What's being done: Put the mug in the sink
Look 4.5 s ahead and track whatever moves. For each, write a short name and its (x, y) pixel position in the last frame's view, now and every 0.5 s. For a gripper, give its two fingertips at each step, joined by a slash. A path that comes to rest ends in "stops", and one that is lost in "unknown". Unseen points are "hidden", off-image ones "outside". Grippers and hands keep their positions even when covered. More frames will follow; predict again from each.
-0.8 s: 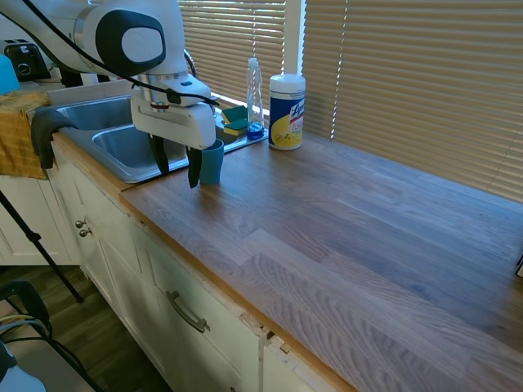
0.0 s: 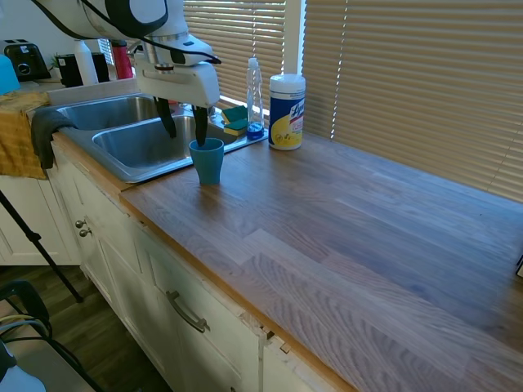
teal mug: (208, 161) (208, 161) (208, 161) (208, 161) (208, 161) (211, 158) (199, 150) (188, 143) (192, 165) hidden
gripper: (204, 143)/(177, 135) (207, 149)/(183, 141) (210, 163)/(187, 156) (206, 166)/(189, 161) (204, 165)/(197, 163) (203, 158)/(203, 157) (183, 124)/(183, 124) (178, 137)/(178, 137) (188, 165)/(187, 165) (187, 175)/(187, 175)

